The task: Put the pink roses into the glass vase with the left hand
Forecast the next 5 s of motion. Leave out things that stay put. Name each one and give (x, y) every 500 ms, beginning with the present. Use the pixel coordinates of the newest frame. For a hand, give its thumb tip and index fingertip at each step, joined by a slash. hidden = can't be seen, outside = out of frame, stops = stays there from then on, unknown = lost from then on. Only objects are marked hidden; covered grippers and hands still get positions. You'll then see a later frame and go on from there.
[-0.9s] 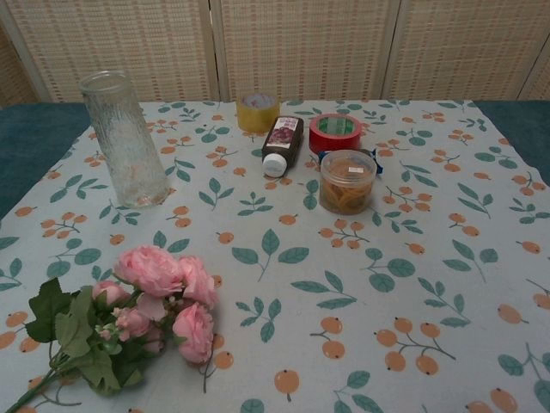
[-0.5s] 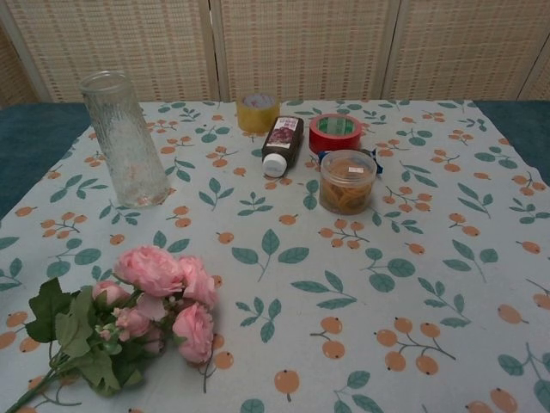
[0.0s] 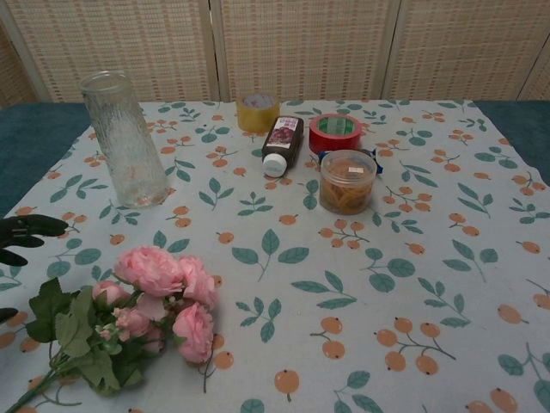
pink rose bouquet: (123, 318) (123, 318) (123, 318) (130, 305) (136, 290) (129, 267) (72, 119) (34, 23) (77, 19) (99, 33) (112, 22)
left robot hand: (16, 311)/(66, 225) (43, 358)/(93, 266) (76, 370)/(115, 280) (97, 351)/(120, 273) (114, 330)/(121, 267) (105, 310)/(110, 250) (56, 176)/(49, 122) outside outside outside (109, 31)/(100, 7)

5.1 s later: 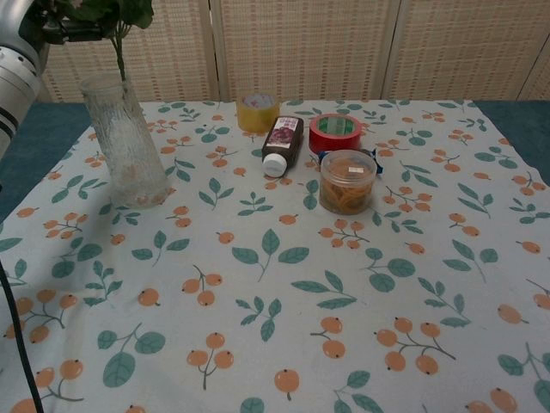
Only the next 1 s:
pink rose bouquet: (115, 19) (124, 32) (132, 43)
left robot hand: (109, 31)/(100, 7) (92, 32)/(74, 19) outside

